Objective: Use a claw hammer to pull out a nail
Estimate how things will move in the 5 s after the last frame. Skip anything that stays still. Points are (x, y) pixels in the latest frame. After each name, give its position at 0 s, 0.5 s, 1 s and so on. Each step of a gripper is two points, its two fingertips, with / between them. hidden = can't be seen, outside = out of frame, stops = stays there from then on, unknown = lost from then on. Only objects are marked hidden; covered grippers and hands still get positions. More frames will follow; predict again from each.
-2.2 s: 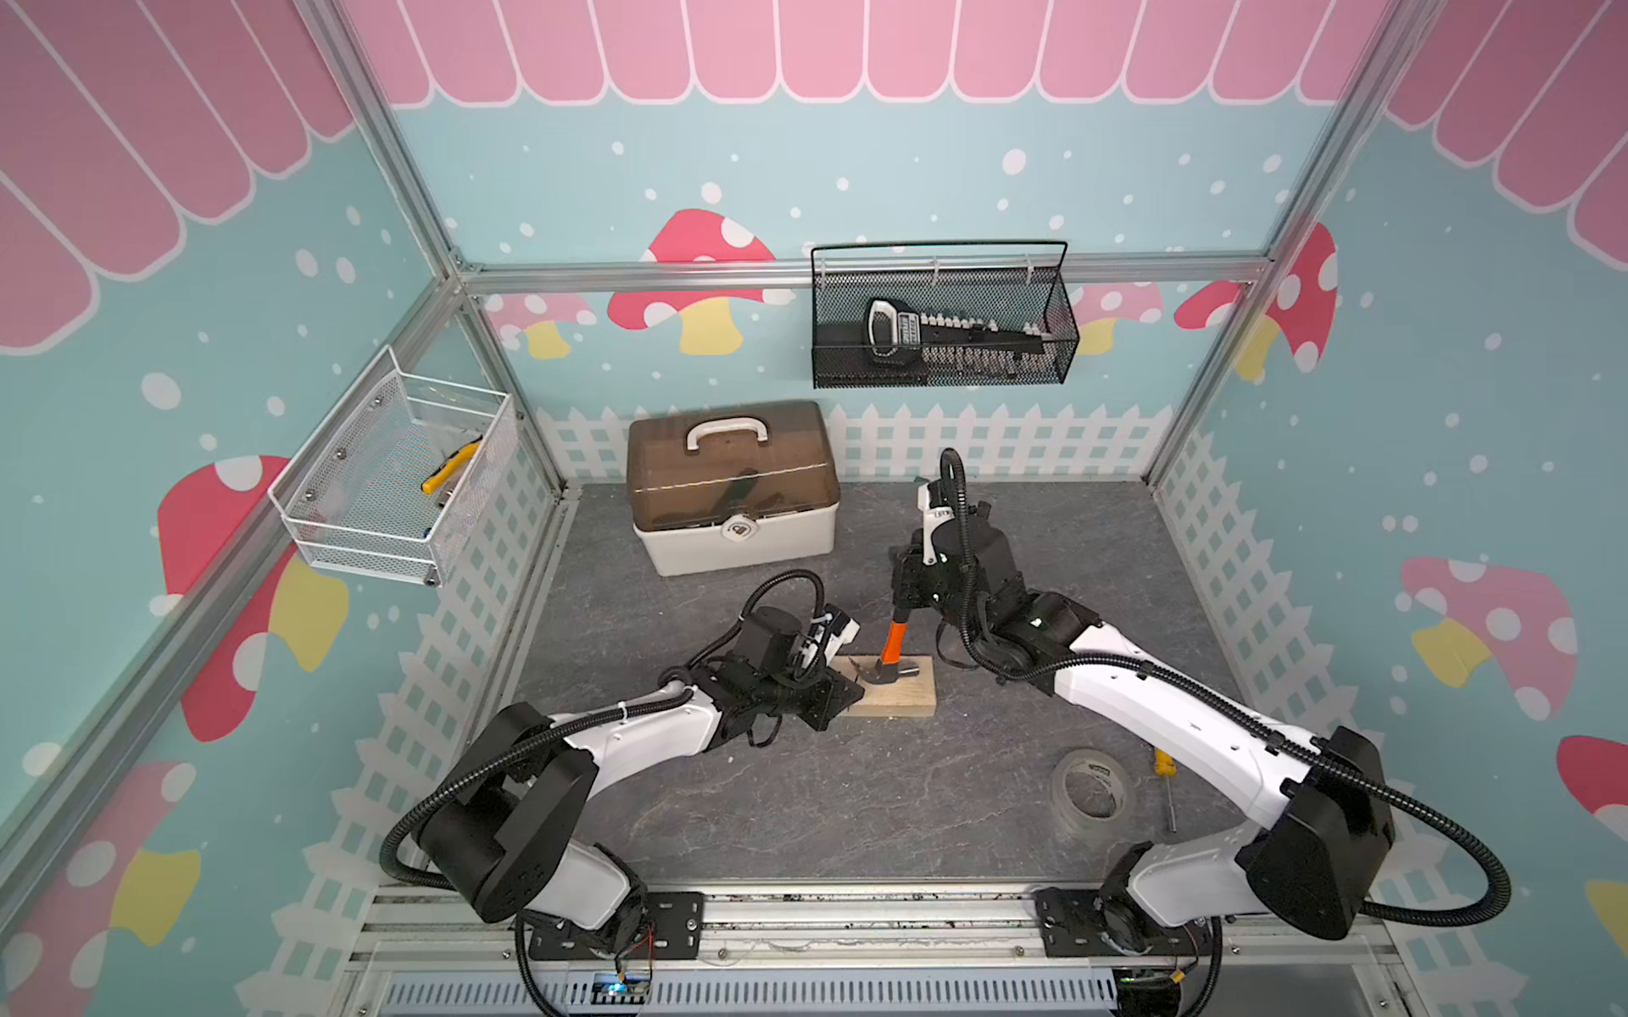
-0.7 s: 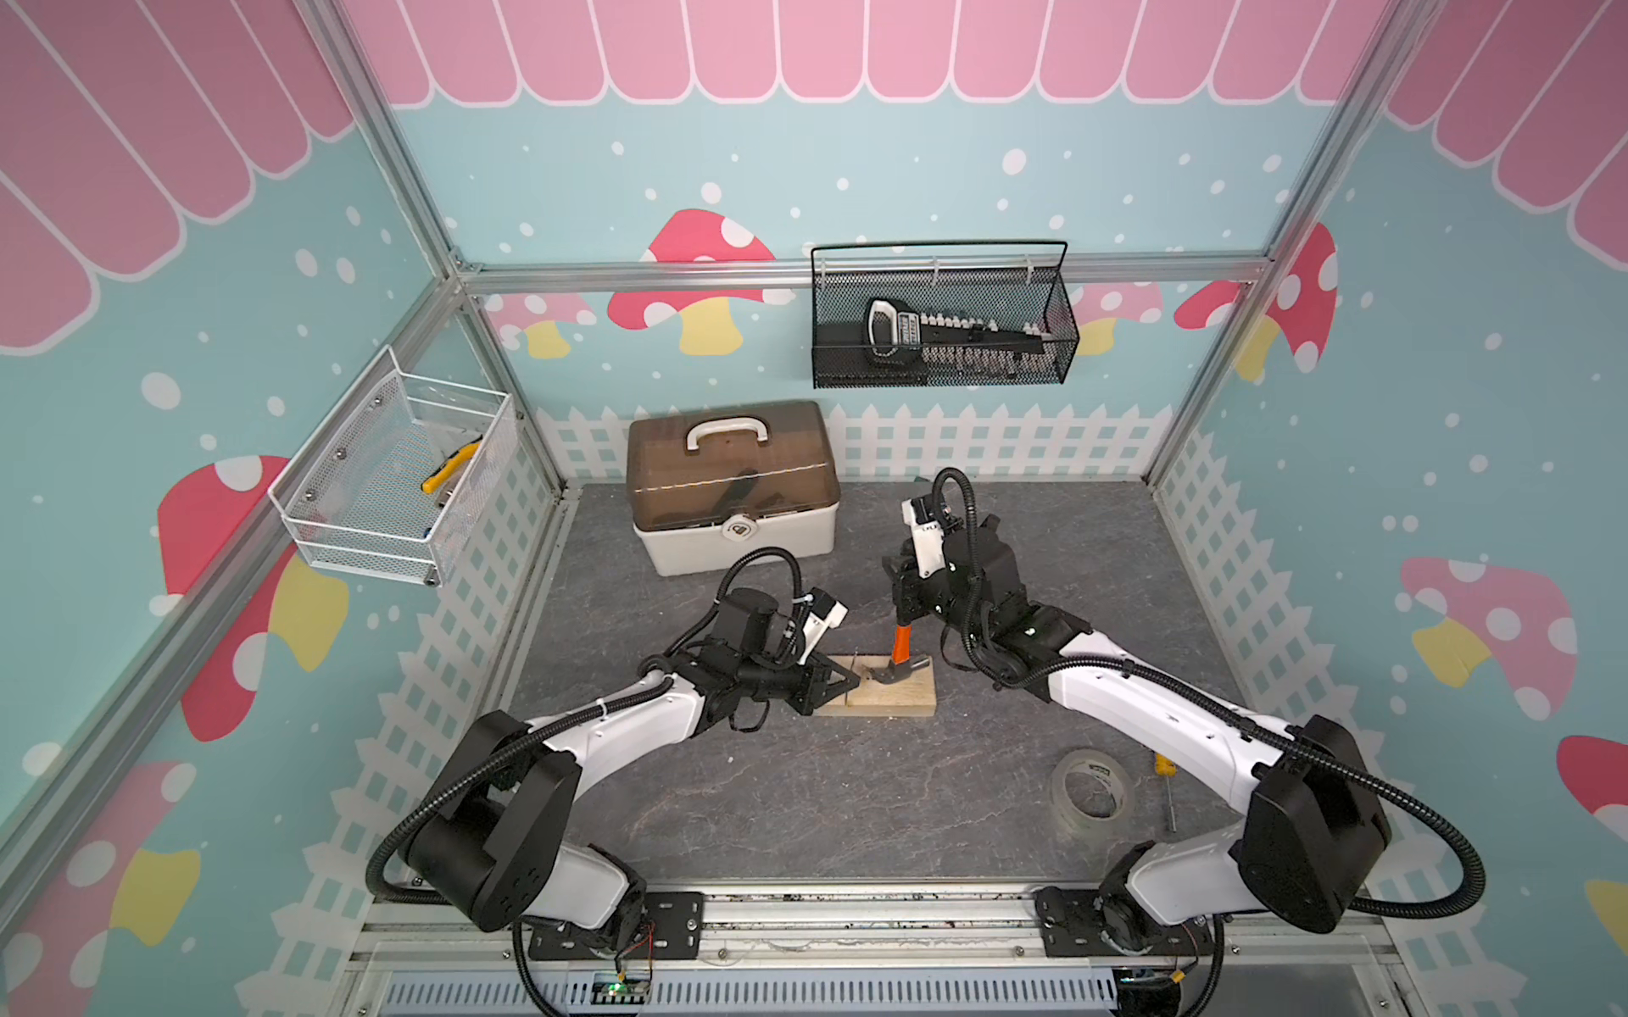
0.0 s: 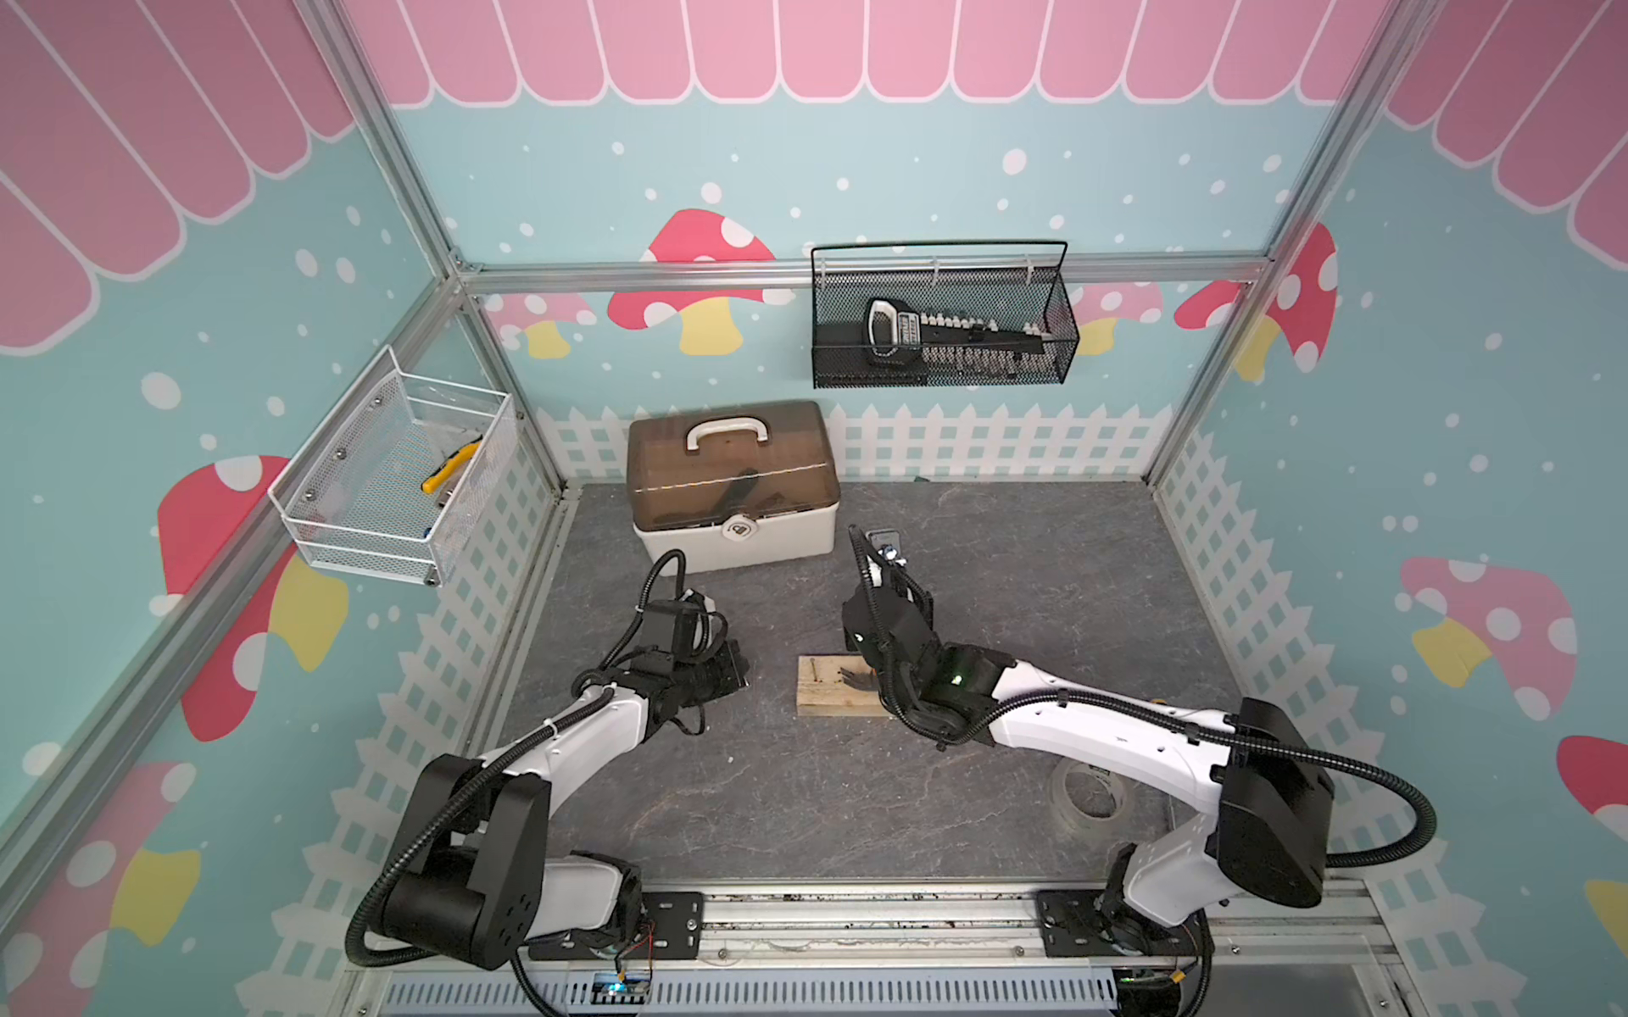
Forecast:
claw hammer with orange and black handle: (872, 641) (842, 640) (830, 639) (825, 639) (827, 640) (829, 641) (839, 641) (847, 641) (855, 638) stops
robot's left gripper: (745, 666)/(746, 666) (729, 691)/(731, 690) (729, 686)/(743, 679) (765, 677)/(776, 670) (787, 682)/(796, 675) stops
robot's right gripper: (867, 575)/(883, 574) (836, 575)/(851, 572) (823, 573)/(838, 570) (815, 572)/(830, 569) (810, 570)/(825, 567) (831, 571)/(847, 571) (847, 571)/(863, 572) (854, 569)/(869, 571) (861, 568)/(876, 570) (882, 562)/(896, 566) (896, 565)/(908, 570)

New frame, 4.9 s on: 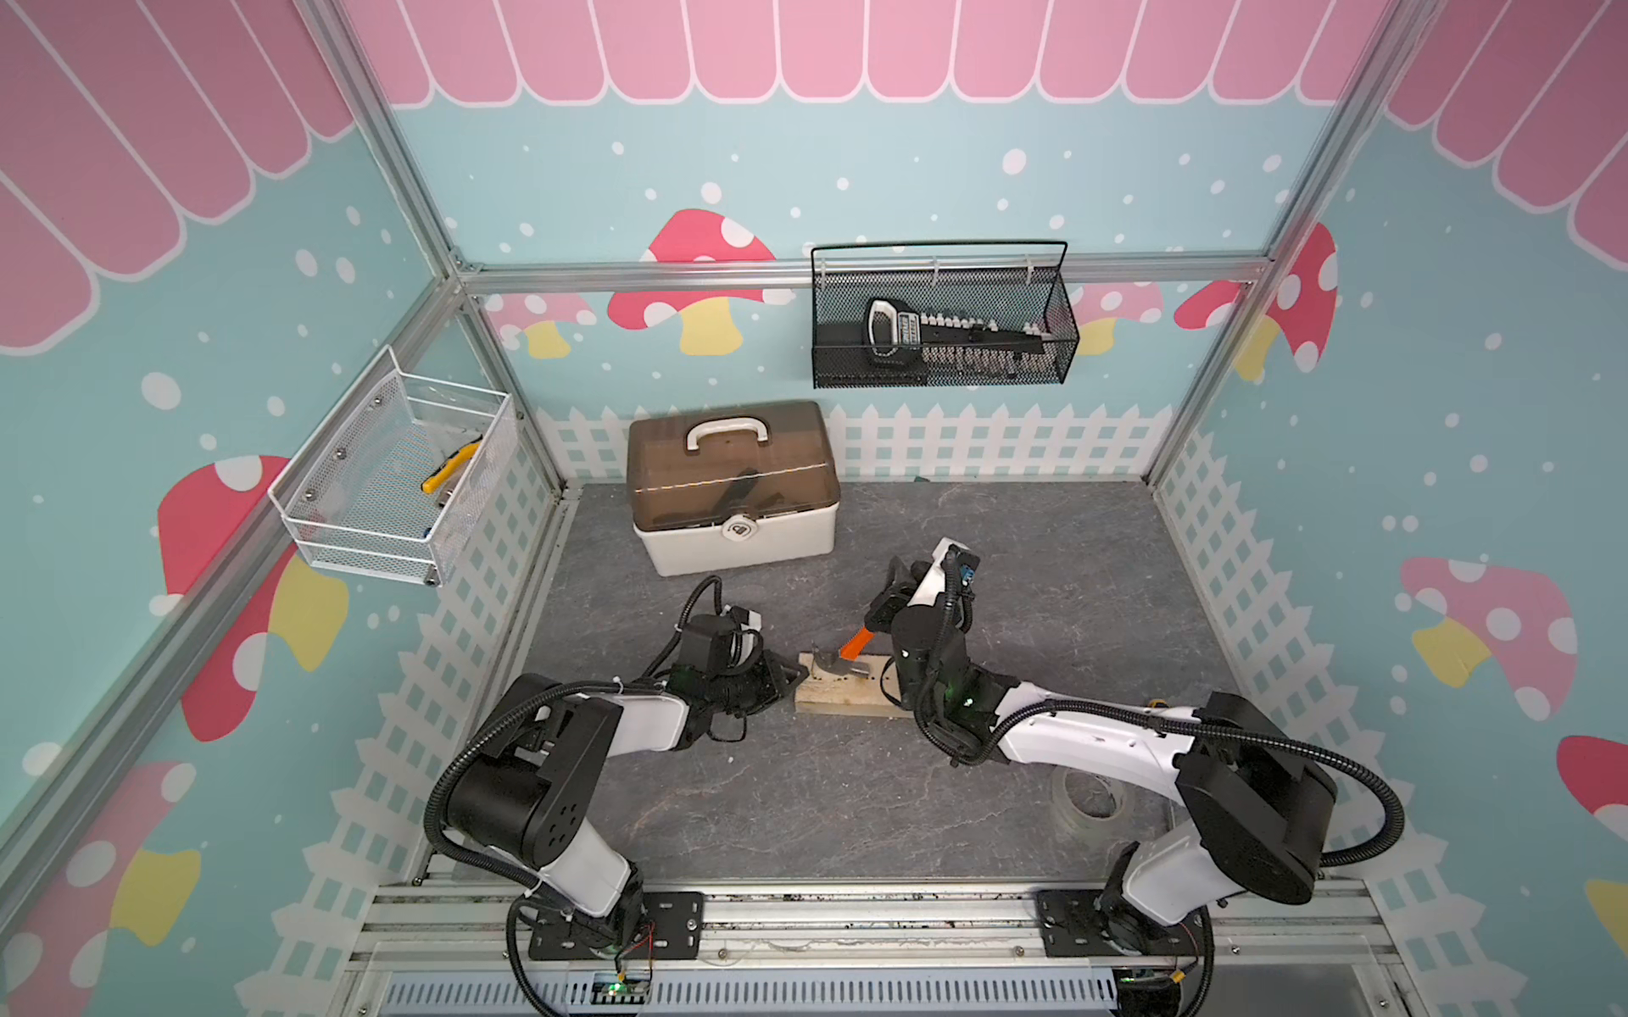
claw hammer with orange and black handle: (865, 633) (867, 633) (865, 637) (870, 640) (878, 644) (880, 646) (883, 646) (888, 647) (896, 649) (910, 654) (924, 659)
robot's left gripper: (799, 680)/(807, 675) (794, 682)/(803, 677) (771, 674)/(782, 671) (796, 685)/(813, 693) (820, 715)/(836, 726) (836, 702)/(846, 709) (845, 705)/(846, 706) (854, 711)/(855, 712) (856, 714)/(856, 715) (851, 700)/(851, 700) (766, 669)/(767, 669)

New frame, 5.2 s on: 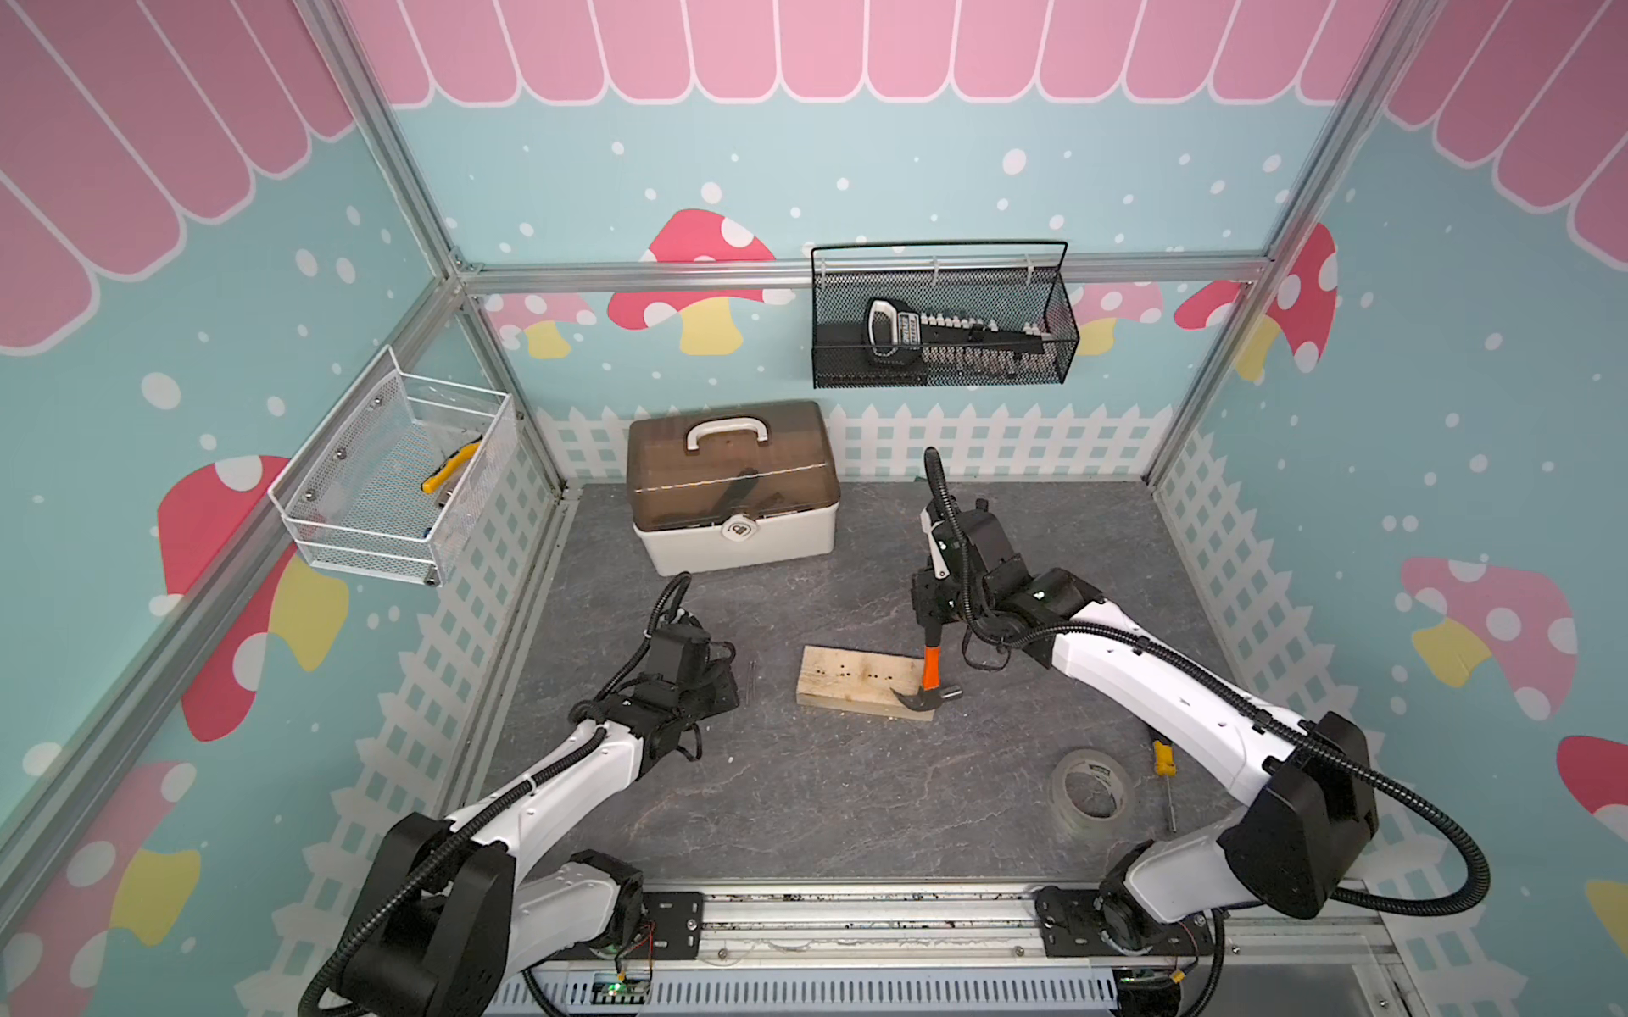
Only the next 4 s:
claw hammer with orange and black handle: (931, 661) (953, 672) (978, 685) stops
robot's left gripper: (722, 679)/(723, 679) (714, 697)/(715, 696) (718, 694)/(721, 692) (715, 685)/(735, 677) (715, 672)/(738, 663) (706, 668)/(734, 657) (612, 628)/(678, 608) (590, 636)/(650, 617) (631, 609)/(691, 604)
robot's right gripper: (918, 585)/(932, 582) (938, 600)/(952, 598) (963, 613)/(976, 612) (961, 626)/(974, 626) (955, 628)/(967, 627) (948, 625)/(978, 624) (1032, 586)/(1104, 587) (1066, 625)/(1131, 632) (1063, 615)/(1129, 623)

